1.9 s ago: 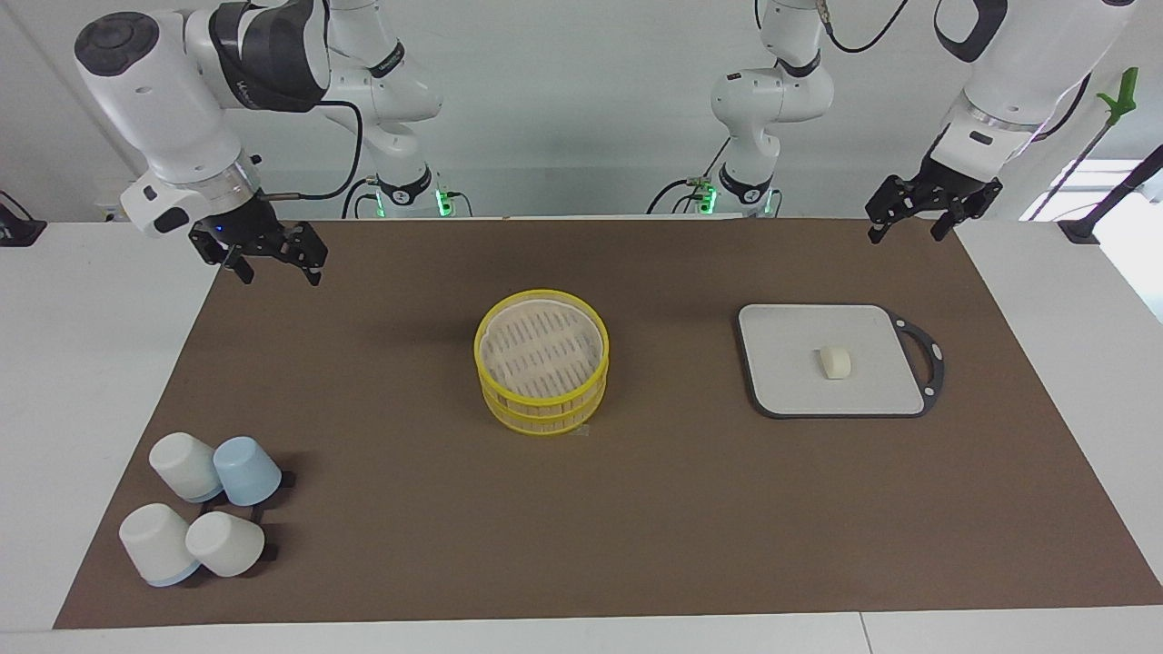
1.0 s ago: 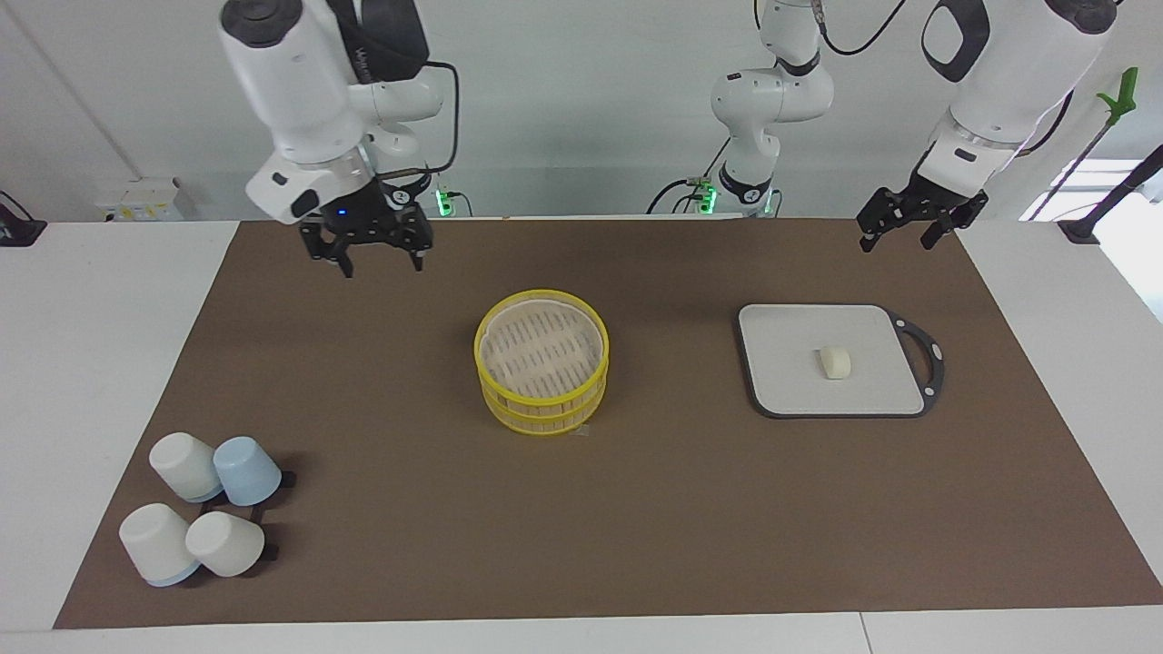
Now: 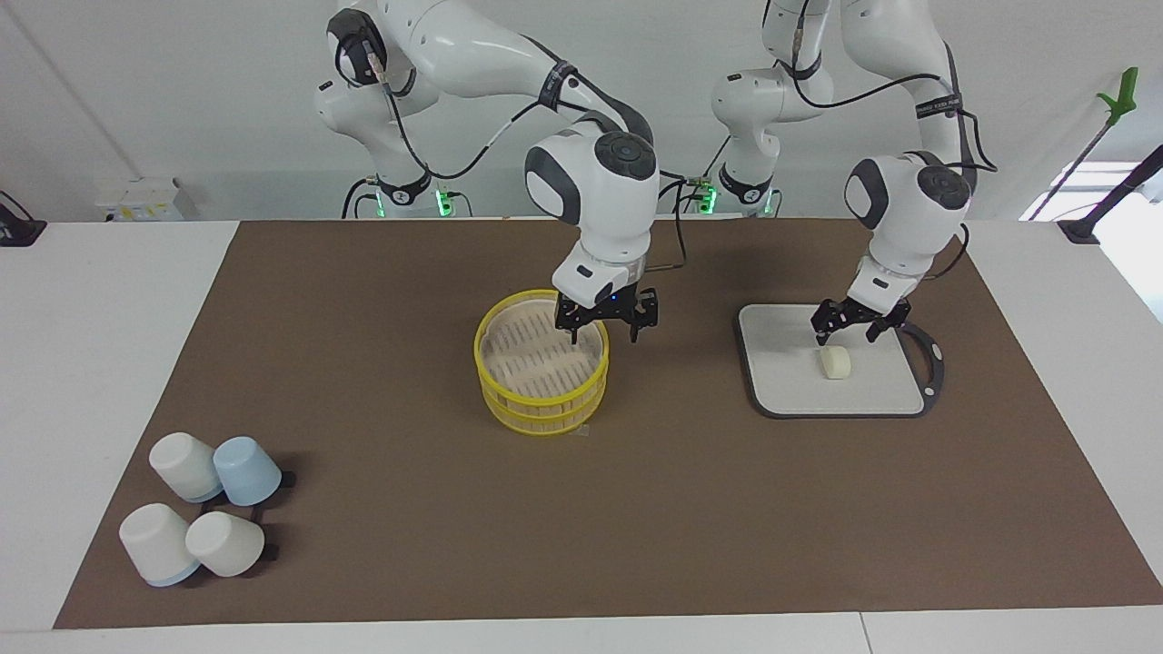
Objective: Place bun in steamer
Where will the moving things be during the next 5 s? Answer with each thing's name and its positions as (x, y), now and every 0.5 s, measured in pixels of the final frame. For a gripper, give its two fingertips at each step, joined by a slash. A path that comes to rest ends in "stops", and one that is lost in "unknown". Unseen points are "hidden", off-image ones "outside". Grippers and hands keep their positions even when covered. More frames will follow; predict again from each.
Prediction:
yellow-rimmed bamboo steamer lid: (541, 349) (541, 349) (541, 349) (541, 349) (537, 349) (525, 345) (415, 357) (368, 359) stops
small white bun: (834, 362) (836, 363) (838, 365) (840, 367) (845, 361) (806, 349) (759, 347) (650, 341) (571, 360) (552, 375) (551, 374)
robot's left gripper: (823, 344)/(869, 340) (822, 362)/(867, 358) (822, 368)/(853, 366) (831, 370)/(841, 369) (834, 364)/(846, 362) (793, 352)/(806, 350) (772, 352)/(785, 349) (628, 343)/(641, 340) (547, 371)/(559, 368) (540, 384)/(561, 380) (546, 377)/(594, 364)
robot's right gripper: (575, 341)/(630, 340) (580, 347)/(629, 344) (580, 344)/(618, 342) (582, 346)/(618, 343) (599, 344)/(605, 344) (592, 343)/(597, 342) (495, 340)/(501, 340) (443, 341)/(449, 340) stops

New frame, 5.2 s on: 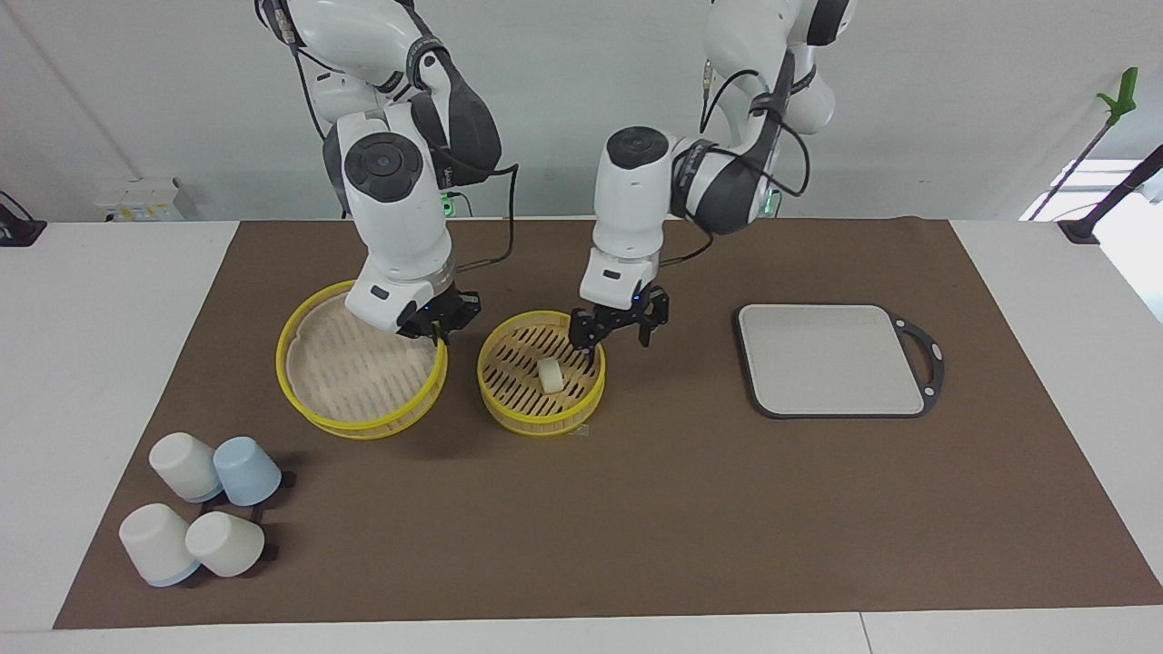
yellow-rimmed bamboo steamer lid: (362, 360) (467, 349) (541, 345) stops
robot's left gripper: (594, 361)/(644, 345) (759, 346)/(810, 327) (882, 297)/(939, 285) (874, 270)/(930, 262) stops
robot's right gripper: (438, 342)/(444, 341) (527, 341)/(533, 340) (606, 339)/(611, 338) (598, 345)/(603, 344) (598, 344)/(603, 344) (601, 347)/(606, 346) (599, 345)/(605, 344) (600, 346)/(606, 345) (591, 348)/(618, 344) (541, 340)/(595, 337) (424, 319)/(482, 323)

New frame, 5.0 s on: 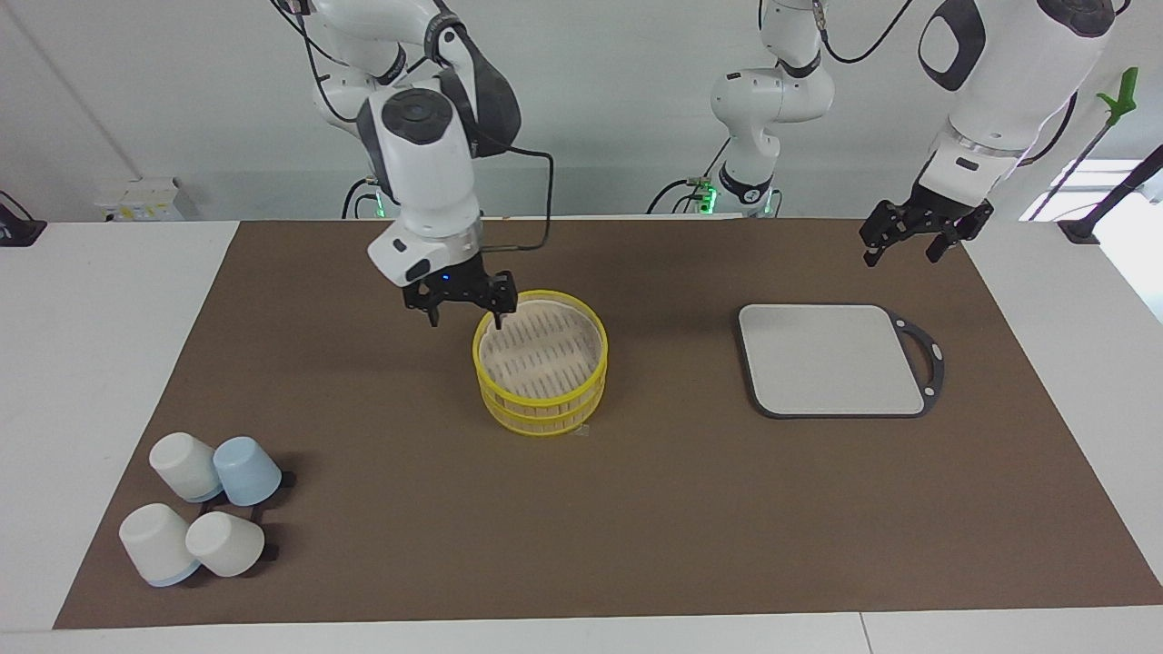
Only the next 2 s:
robot's right gripper: (437, 323)/(496, 326) (301, 263)/(363, 265) (270, 226)/(332, 229) (258, 237)/(320, 238) (249, 237)/(312, 238)

